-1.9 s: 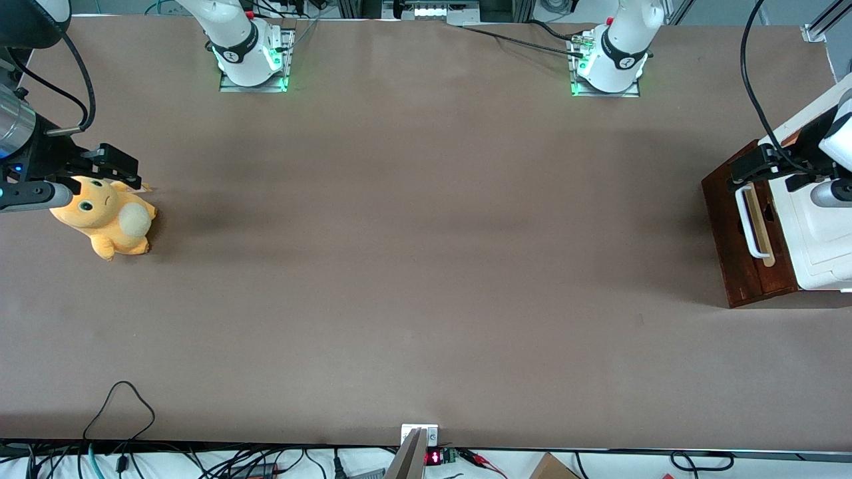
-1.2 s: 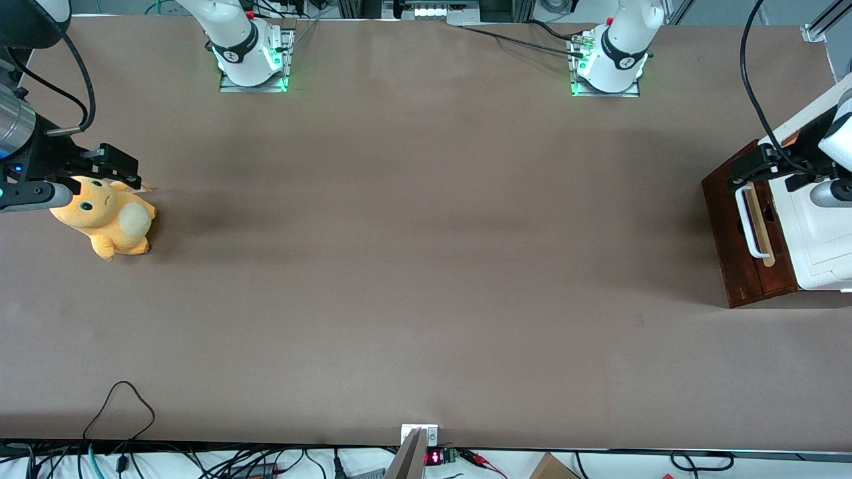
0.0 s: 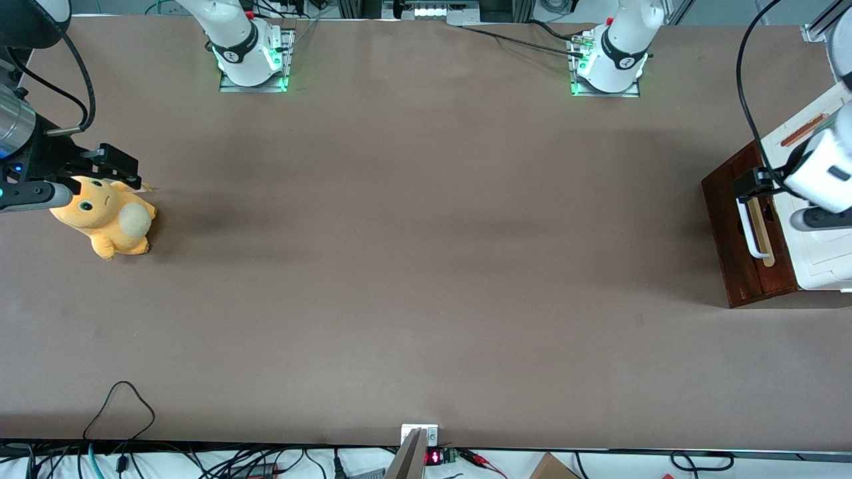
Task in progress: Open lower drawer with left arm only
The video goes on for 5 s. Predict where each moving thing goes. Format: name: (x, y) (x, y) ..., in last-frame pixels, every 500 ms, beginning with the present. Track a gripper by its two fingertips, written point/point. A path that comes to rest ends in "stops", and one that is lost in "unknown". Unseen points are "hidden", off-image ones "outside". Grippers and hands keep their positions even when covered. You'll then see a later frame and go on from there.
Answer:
gripper: (742, 197)/(804, 191) (732, 201)/(795, 193) (733, 206)/(787, 198) (725, 214)/(771, 204) (723, 213)/(761, 205) (717, 218)/(748, 215) (715, 221)/(746, 218) (717, 227)/(745, 225) (724, 228)/(753, 226) (734, 234)/(765, 231) (740, 238)/(771, 234)

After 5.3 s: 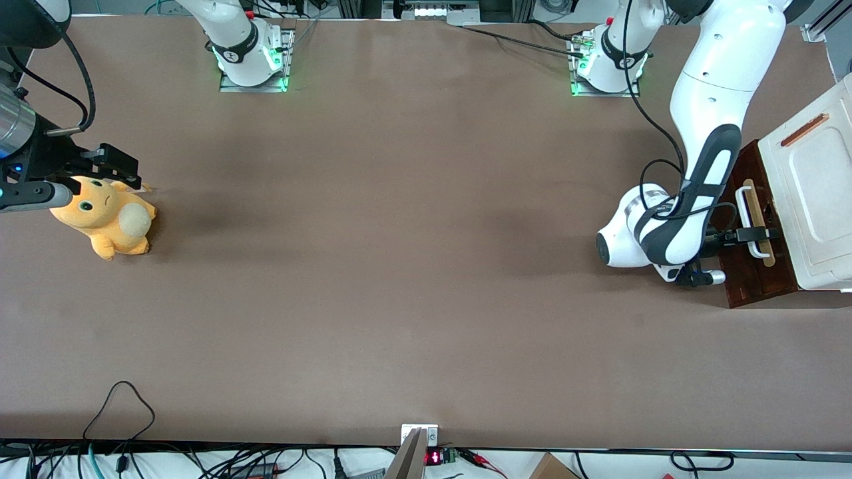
gripper: (746, 238)/(778, 233) (746, 238)/(778, 231) (742, 235)/(772, 228) (740, 233)/(770, 226) (736, 228)/(765, 221) (735, 225)/(764, 219) (735, 226)/(763, 220) (736, 227)/(764, 221) (739, 226)/(764, 220) (745, 224)/(764, 220) (750, 222)/(765, 218)

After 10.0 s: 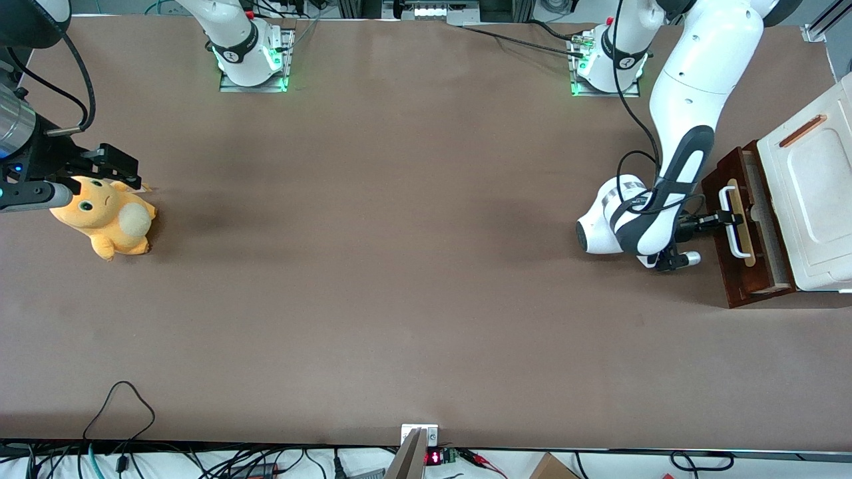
wooden drawer with white handle: (771, 221) (767, 221) (763, 221) (760, 221) (757, 221) (755, 221) (753, 221) (750, 221) (748, 221) stops
gripper: (738, 220)/(744, 218) (732, 220)/(738, 218) (730, 220)/(735, 218) (727, 220)/(732, 218) (723, 220)/(728, 218) (721, 220)/(726, 218) (718, 220)/(724, 218) (715, 220)/(720, 218) (712, 220)/(717, 218) stops

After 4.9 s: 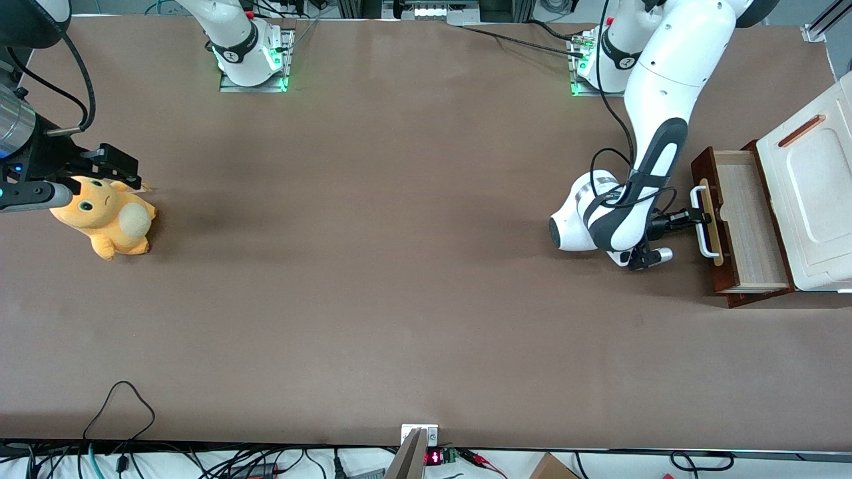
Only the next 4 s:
gripper: (706, 220)/(712, 217) (692, 212)/(701, 208) (677, 215)/(702, 204) (675, 213)/(705, 203) (697, 222)/(742, 210) (746, 218)/(799, 204) (761, 213)/(812, 201) (724, 213)/(776, 210) (730, 220)/(784, 217)

